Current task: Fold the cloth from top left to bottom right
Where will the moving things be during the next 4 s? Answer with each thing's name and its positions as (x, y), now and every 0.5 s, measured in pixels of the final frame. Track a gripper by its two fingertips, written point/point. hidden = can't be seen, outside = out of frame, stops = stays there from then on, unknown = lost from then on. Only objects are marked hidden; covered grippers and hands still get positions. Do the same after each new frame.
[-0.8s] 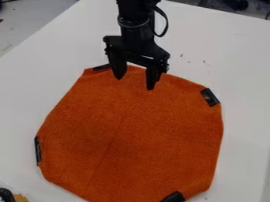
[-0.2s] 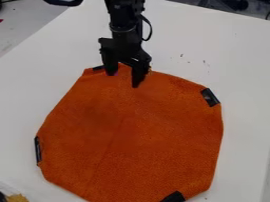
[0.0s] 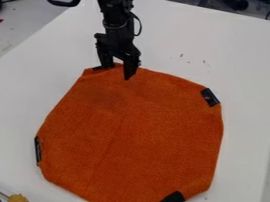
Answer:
orange cloth with black tape: (132, 137) (132, 137) (132, 137) (130, 134) (127, 128) (123, 120) (128, 129) (130, 131) (131, 132)
black robot gripper: (108, 68)/(127, 80) (98, 61)/(117, 71) (93, 56)/(111, 66) (100, 63)/(108, 68) (100, 62)/(104, 65) (99, 50)/(103, 52) (119, 76)/(124, 78) (130, 98)/(135, 100) (137, 111)/(141, 113)

